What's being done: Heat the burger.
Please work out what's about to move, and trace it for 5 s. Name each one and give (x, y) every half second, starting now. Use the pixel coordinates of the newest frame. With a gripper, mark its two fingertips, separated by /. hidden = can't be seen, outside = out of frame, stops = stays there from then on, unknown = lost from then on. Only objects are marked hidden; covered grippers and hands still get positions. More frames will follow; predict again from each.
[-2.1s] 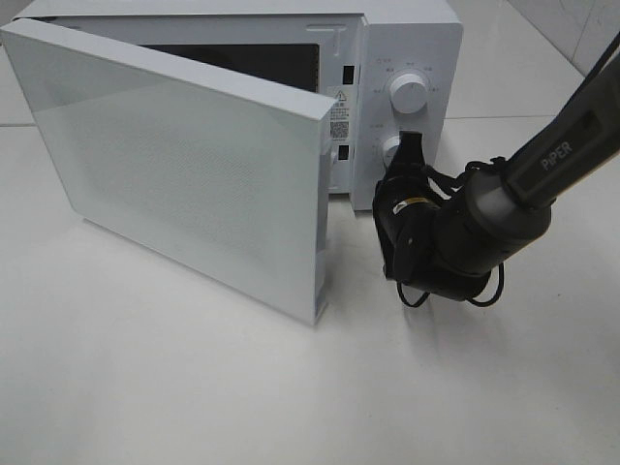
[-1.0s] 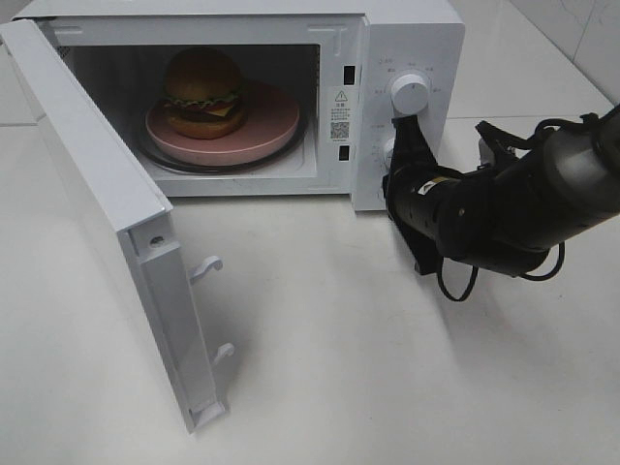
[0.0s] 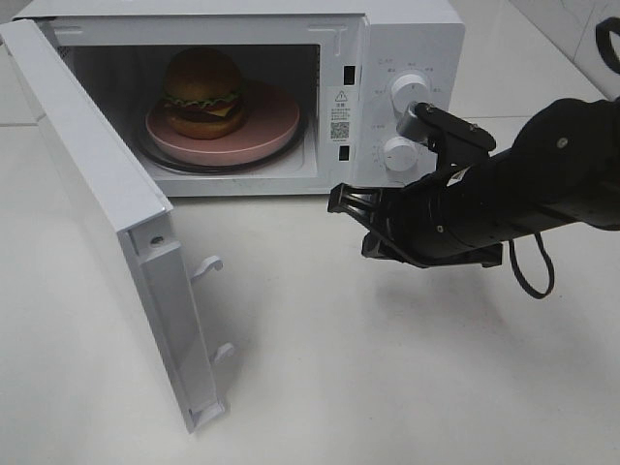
right gripper: (369, 240)/(365, 252) (385, 264)/(381, 275) (408, 245)/(406, 258) (421, 225)/(421, 241) (396, 203)/(397, 224) (355, 178)/(357, 209) (310, 154)/(313, 196) (278, 139)/(281, 189) (258, 135)/(261, 185) (247, 139)/(250, 173) (248, 150)/(248, 162)

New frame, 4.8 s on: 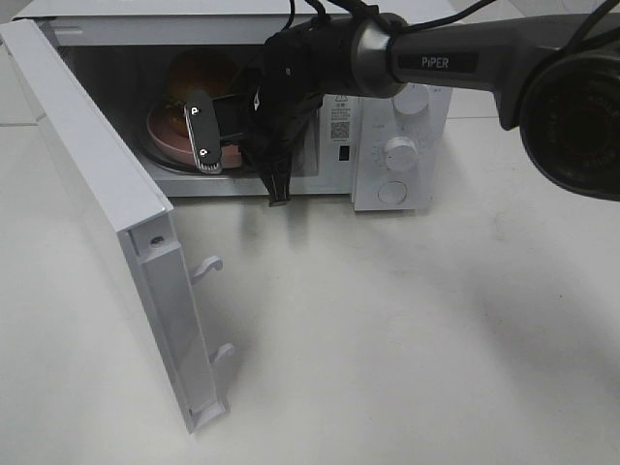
pink plate: (225, 125) (230, 129) (235, 133) (236, 141) (234, 151) (248, 166) (297, 189) (358, 221) (432, 250) (533, 256) hidden
burger: (205, 95) (213, 98) (221, 101) (221, 107) (216, 115) (227, 128) (275, 148) (336, 172) (413, 193) (521, 192) hidden
right gripper: (245, 148)/(246, 160) (251, 153)/(252, 165) (257, 158)/(258, 170) (268, 166)/(269, 179) (282, 177)/(282, 189) (310, 192)/(310, 204) (366, 218)/(366, 231) (437, 256)/(435, 269) (479, 286)/(477, 300) outside outside

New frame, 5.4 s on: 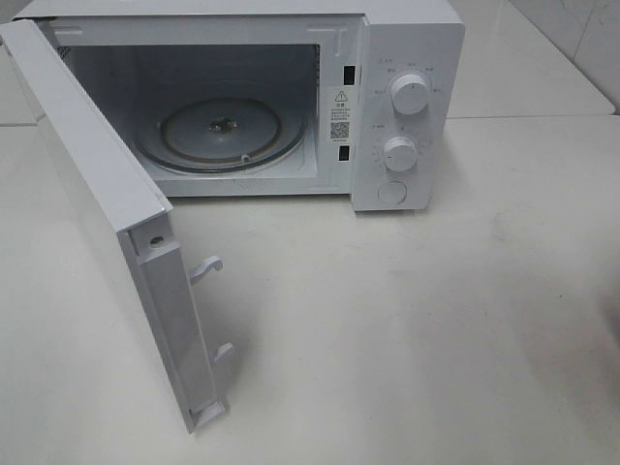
right gripper: outside outside (610, 325)/(613, 341) (612, 338)/(615, 354) (612, 349)/(615, 366) (603, 315)/(604, 345) (562, 283)/(589, 335) (596, 265)/(593, 327) outside outside outside

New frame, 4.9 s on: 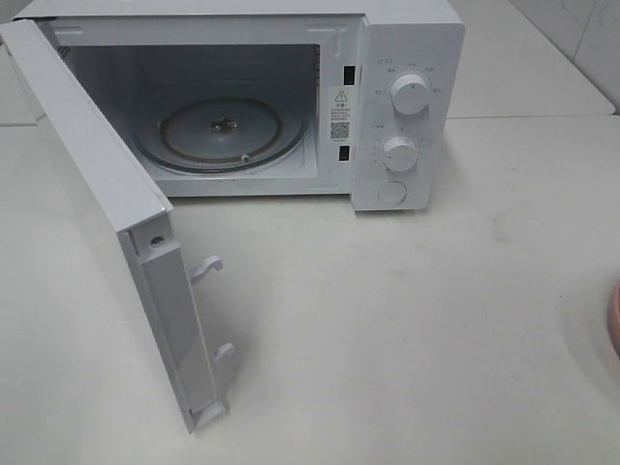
white microwave door: (116, 215) (116, 215) (116, 215) (116, 215) (116, 215) (116, 215) (116, 215) (116, 215) (123, 210) (149, 190) (175, 170)

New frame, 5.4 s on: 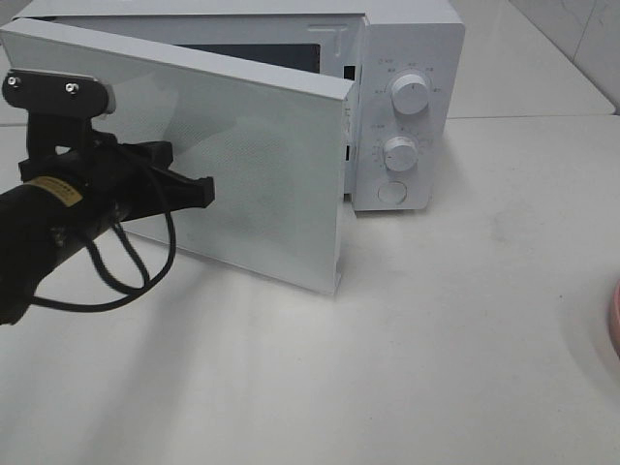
white microwave door: (194, 155) (195, 138) (197, 122) (198, 115) stops
left gripper: (160, 149)/(169, 152) (199, 133)/(208, 136) (238, 116)/(247, 119) (263, 148)/(272, 151) (289, 256)/(297, 262) (221, 316)/(228, 322) outside outside outside outside outside

